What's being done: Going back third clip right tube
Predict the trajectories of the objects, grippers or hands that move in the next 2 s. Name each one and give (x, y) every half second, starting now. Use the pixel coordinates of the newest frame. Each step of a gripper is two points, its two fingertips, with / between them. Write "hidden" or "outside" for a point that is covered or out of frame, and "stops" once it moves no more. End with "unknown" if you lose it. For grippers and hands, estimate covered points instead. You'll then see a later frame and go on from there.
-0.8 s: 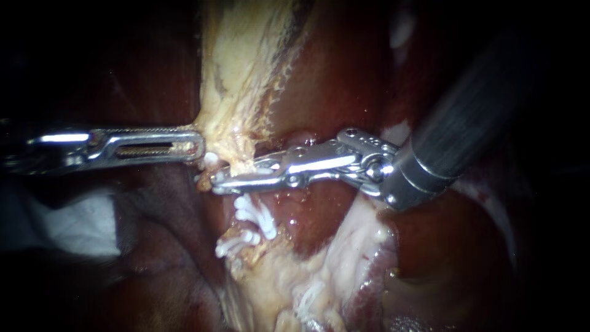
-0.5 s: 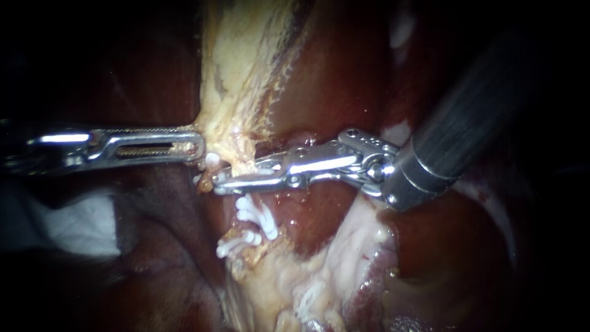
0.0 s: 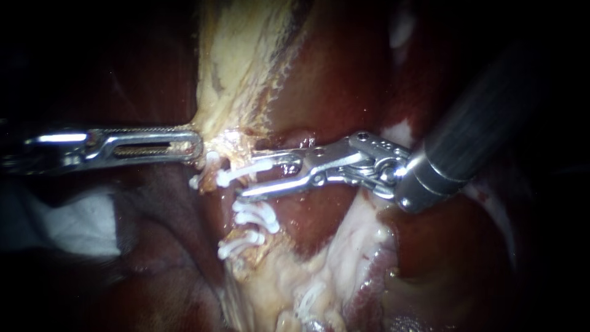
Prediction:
white surgical clip: (244, 172) (243, 170) (242, 169) (243, 169) (276, 168)
pale yellow gallbladder with tubes: (242, 81) (242, 81) (242, 81) (242, 82) (265, 82)
left gripper: (202, 148)/(197, 136) (201, 148)/(197, 136) (201, 148)/(196, 136) (204, 149)/(199, 137) (247, 145)/(242, 135)
right gripper: (238, 196)/(251, 154) (281, 210)/(284, 163) (331, 221)/(325, 167) (363, 214)/(357, 157) (365, 219)/(358, 160)

